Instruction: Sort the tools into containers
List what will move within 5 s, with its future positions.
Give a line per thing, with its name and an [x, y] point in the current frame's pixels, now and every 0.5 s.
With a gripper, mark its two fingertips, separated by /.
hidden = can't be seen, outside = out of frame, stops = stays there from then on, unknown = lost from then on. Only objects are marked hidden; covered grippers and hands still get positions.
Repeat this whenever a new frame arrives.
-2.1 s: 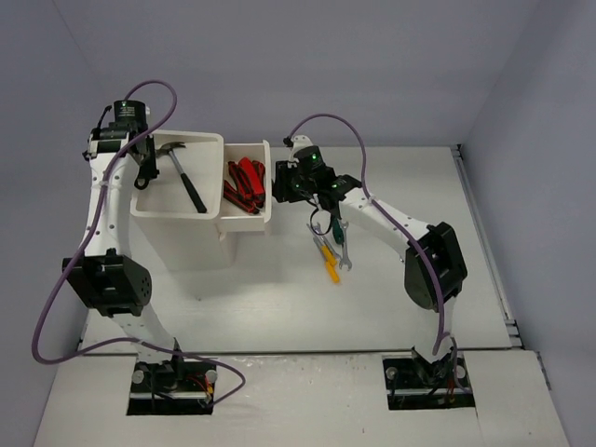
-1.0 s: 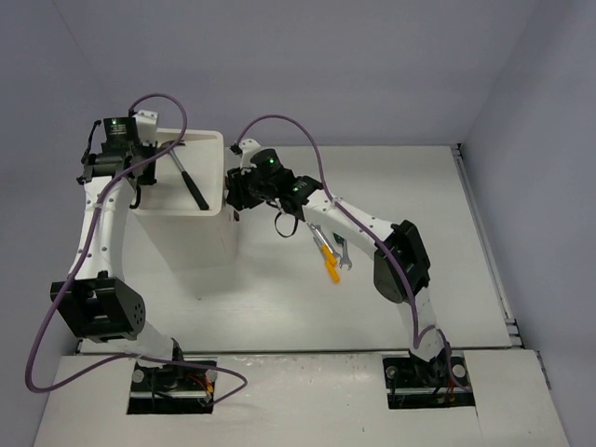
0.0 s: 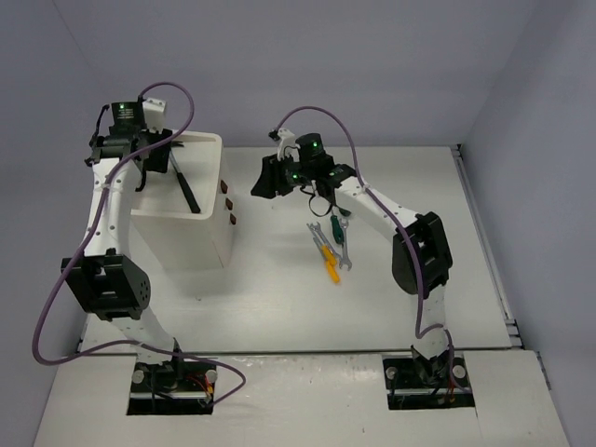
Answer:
white middle drawer: [206, 204] [206, 204] [206, 204] [206, 204] [215, 205] [228, 206] [244, 206] stops
long green screwdriver: [334, 220] [334, 220] [334, 220] [334, 220] [334, 220] [334, 220] [334, 220] [334, 220] [334, 220] [335, 219] [275, 171]
robot's left gripper: [141, 160]/[160, 164] [144, 161]/[149, 162] [145, 160]/[150, 161] [146, 160]/[150, 161] [147, 159]/[151, 160] [148, 159]/[152, 159] [148, 159]/[152, 159] [127, 145]/[152, 145] [144, 160]/[171, 159] [139, 183]/[167, 182] [137, 182]/[165, 180]
robot's right gripper: [252, 194]/[259, 190] [240, 212]/[247, 208] [226, 208]/[232, 202] [226, 211]/[229, 207] [236, 208]/[236, 208] [276, 207]/[276, 207] [289, 206]/[290, 205] [325, 194]/[336, 193] [329, 221]/[339, 219] [333, 221]/[337, 221] [271, 168]/[275, 168]

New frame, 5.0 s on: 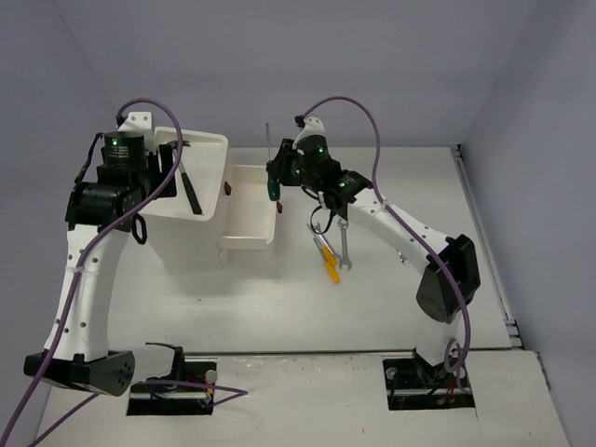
long green screwdriver: [271, 168] [261, 189] [257, 199] [257, 199] [257, 199] [257, 199] [257, 203] [256, 208] stops
stubby green screwdriver: hidden [342, 206] [342, 206] [342, 206] [322, 191] [262, 145] hidden hidden hidden [246, 205] [246, 205]
orange screwdriver: [328, 263] [328, 263] [328, 263] [328, 263] [328, 263] [328, 263] [328, 263] [328, 263] [328, 263] [328, 263] [324, 249]
robot's left gripper: [137, 182]/[165, 180] [136, 182]/[164, 181] [141, 182]/[169, 181] [142, 182]/[170, 182] [143, 182]/[170, 182] [142, 182]/[170, 182] [139, 182]/[167, 181] [140, 184]/[168, 183] [139, 182]/[168, 181] [140, 172]/[169, 172] [146, 173]/[174, 172]
robot's right gripper: [271, 168]/[275, 168] [253, 187]/[266, 187] [332, 177]/[351, 175] [332, 212]/[348, 208] [328, 189]/[336, 187] [260, 153]/[268, 150] [246, 187]/[253, 184] [235, 197]/[254, 189] [286, 198]/[304, 192] [325, 273]/[338, 269] [328, 274]/[331, 273]

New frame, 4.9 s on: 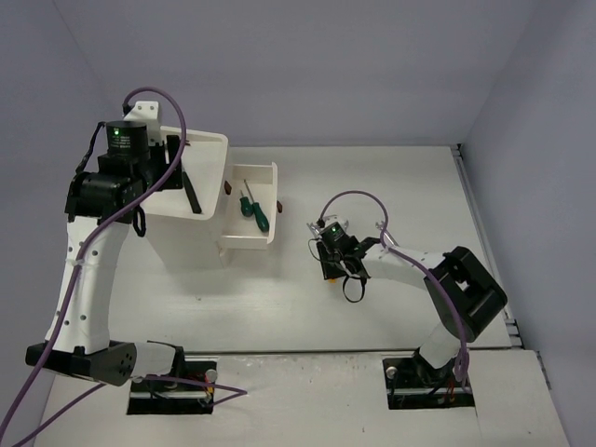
orange screwdriver: [327, 263] [315, 213] [273, 203] [250, 210] [246, 215] stops
orange screwdriver: [323, 248] [323, 248] [323, 248] [323, 248] [323, 247] [322, 247] [321, 248] [318, 248] [298, 197] [254, 174] [252, 200]
robot's left gripper: [145, 173]/[174, 172] [149, 173]/[177, 173] [153, 173]/[180, 173] [153, 173]/[180, 173] [155, 173]/[182, 173] [158, 174]/[185, 174] [159, 174]/[186, 174] [159, 174]/[186, 174] [157, 172]/[185, 173] [149, 171]/[177, 172] [145, 165]/[172, 169]
robot's right gripper: [328, 274]/[333, 272] [321, 241]/[324, 241] [265, 194]/[268, 194] [258, 202]/[278, 198] [326, 253]/[342, 249] [325, 258]/[335, 255] [321, 253]/[334, 249] [320, 254]/[323, 253] [314, 226]/[316, 226] [253, 190]/[256, 190] [243, 198]/[259, 196]

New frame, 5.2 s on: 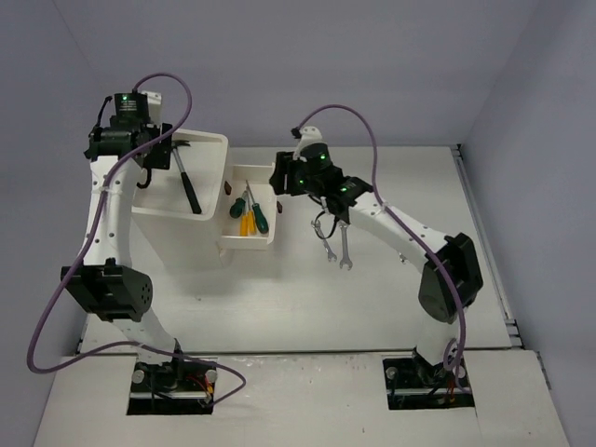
white middle drawer: [248, 206] [250, 205] [243, 204] [220, 204] [209, 204] stops
long green screwdriver: [257, 209] [258, 208] [252, 207] [228, 209] hidden hidden hidden hidden hidden hidden hidden
orange screwdriver: [250, 212] [251, 211] [246, 211] [223, 212] hidden hidden hidden hidden hidden hidden hidden
robot's left gripper: [133, 160]/[159, 163] [149, 167]/[151, 167] stops
robot's right gripper: [273, 181]/[288, 179] [300, 196]/[310, 195] [277, 205]/[285, 203] [241, 202]/[248, 199] [235, 202]/[244, 199] [247, 210]/[254, 207] [237, 229]/[244, 223] [234, 229]/[241, 221] [233, 225]/[237, 217] [233, 221]/[233, 221] [241, 230]/[246, 227]

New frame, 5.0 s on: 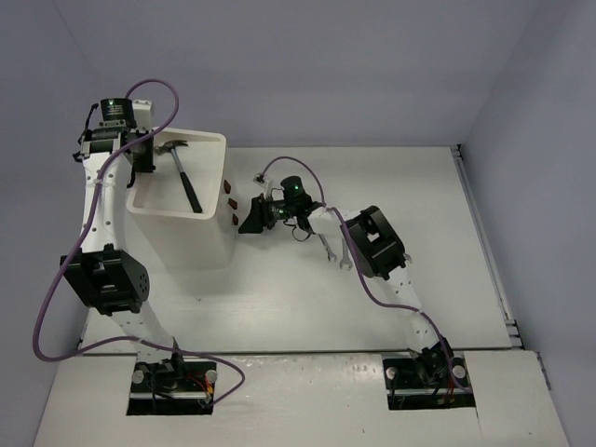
white bottom drawer: [213, 219] [213, 219] [213, 219] [213, 219] [213, 219] [214, 219] [229, 220] [250, 219] stops
robot's left gripper: [147, 168]/[150, 168] [147, 168]/[150, 168] [147, 168]/[150, 168] [147, 168]/[150, 168] [147, 168]/[150, 168] [147, 168]/[150, 168] [145, 168]/[149, 168] [145, 168]/[148, 168] [129, 160]/[150, 159] [114, 147]/[144, 143] [142, 166]/[172, 166]
robot's right gripper: [240, 230]/[245, 227] [237, 207]/[242, 210] [241, 217]/[247, 221] [234, 219]/[240, 224] [233, 216]/[237, 221] [233, 218]/[234, 219] [254, 218]/[254, 218] [282, 217]/[282, 217] [310, 206]/[322, 206] [319, 232]/[332, 226] [315, 236]/[325, 232]

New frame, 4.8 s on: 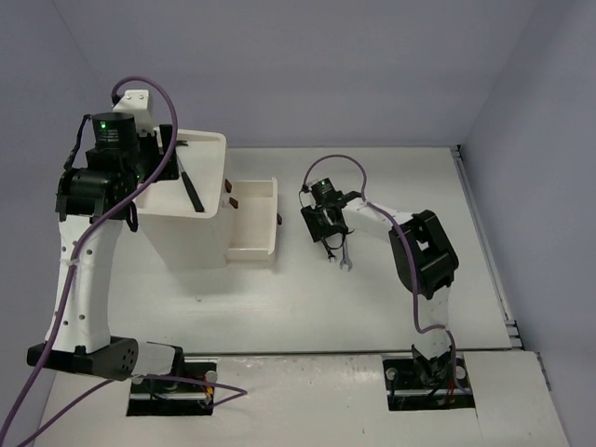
small silver wrench: [324, 241] [324, 241] [324, 241] [323, 241] [319, 237] [306, 218] [264, 217] [243, 224] stops
robot's right gripper: [318, 238]/[329, 233] [316, 237]/[326, 233] [321, 237]/[321, 236] [320, 236]/[320, 235] [317, 232]/[317, 232] [308, 216]/[309, 215] [254, 182]/[255, 182] [254, 207]/[261, 207] [332, 211]/[352, 212] [341, 237]/[350, 237] [342, 239]/[348, 239]

